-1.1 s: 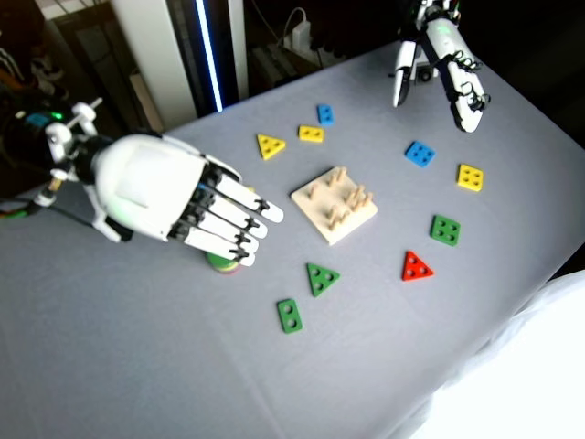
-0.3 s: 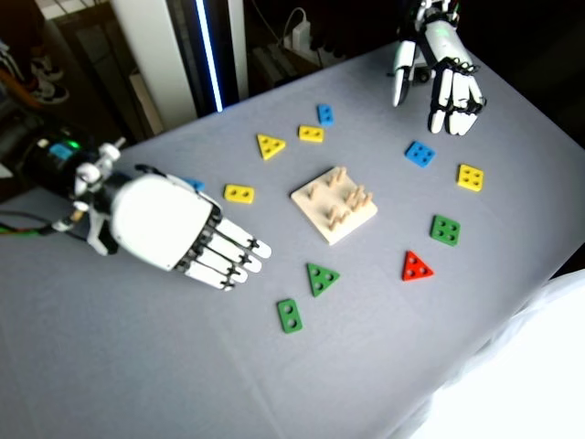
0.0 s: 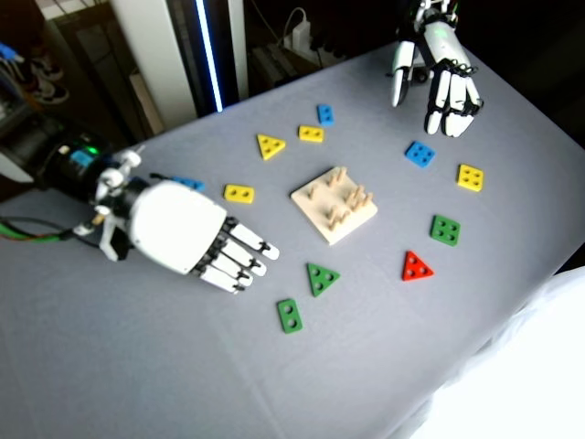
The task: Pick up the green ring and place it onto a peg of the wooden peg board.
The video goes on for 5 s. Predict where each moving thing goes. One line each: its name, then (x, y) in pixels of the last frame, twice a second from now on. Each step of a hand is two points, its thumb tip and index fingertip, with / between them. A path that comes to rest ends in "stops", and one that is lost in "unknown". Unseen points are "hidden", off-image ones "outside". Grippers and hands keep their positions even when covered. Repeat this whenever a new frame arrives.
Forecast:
left robot hand: (212, 220)/(276, 255) (215, 231)/(267, 258) (229, 229)/(270, 248) (248, 218)/(279, 229) (289, 185)/(319, 191) (313, 173)/(340, 177) (317, 177)/(342, 180) (319, 181)/(346, 185) (320, 172)/(363, 180) (324, 160)/(367, 176) (321, 140)/(367, 168)

